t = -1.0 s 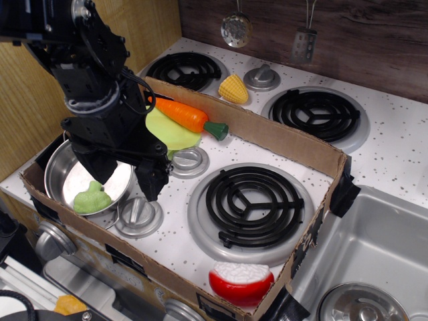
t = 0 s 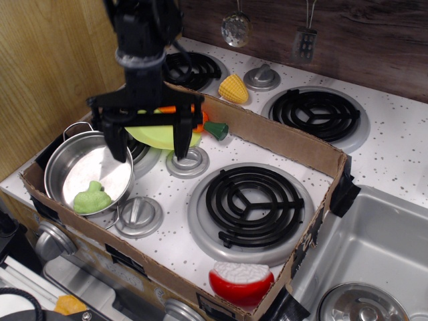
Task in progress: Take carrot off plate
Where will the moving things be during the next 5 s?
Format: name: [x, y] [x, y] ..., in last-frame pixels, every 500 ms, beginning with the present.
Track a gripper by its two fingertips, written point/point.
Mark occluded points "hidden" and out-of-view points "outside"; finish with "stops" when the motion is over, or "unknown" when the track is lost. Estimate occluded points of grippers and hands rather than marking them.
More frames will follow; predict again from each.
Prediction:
orange toy carrot: [189, 117] [189, 117] [189, 117] [189, 117] [189, 117] [188, 118] [188, 118] [188, 121] [193, 123] [206, 103] [218, 136]
light green plate: [163, 128] [163, 128] [163, 128] [163, 128] [163, 128] [162, 128] [160, 128] [149, 128] [155, 126] stops
black robot gripper: [121, 160]/[181, 158] [136, 139]/[181, 125] [156, 124]/[195, 106] [166, 120]/[204, 100] [168, 124]/[203, 101] [172, 132]/[204, 108] [175, 139]/[205, 115] [179, 138]/[205, 121] [187, 137]/[209, 123] [204, 119]/[226, 106] [221, 155]/[241, 138]

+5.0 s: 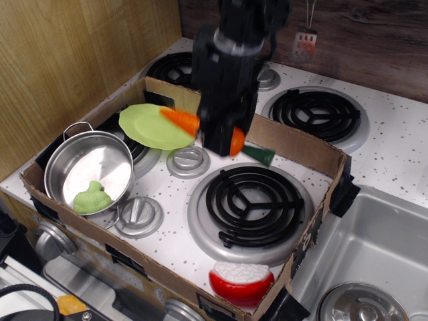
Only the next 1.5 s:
orange toy carrot: [218, 136] [240, 179] [249, 193] [249, 195]
black robot gripper: [221, 155]/[241, 138] [246, 201]/[260, 181] [254, 218]/[268, 196] [249, 201]/[269, 169]

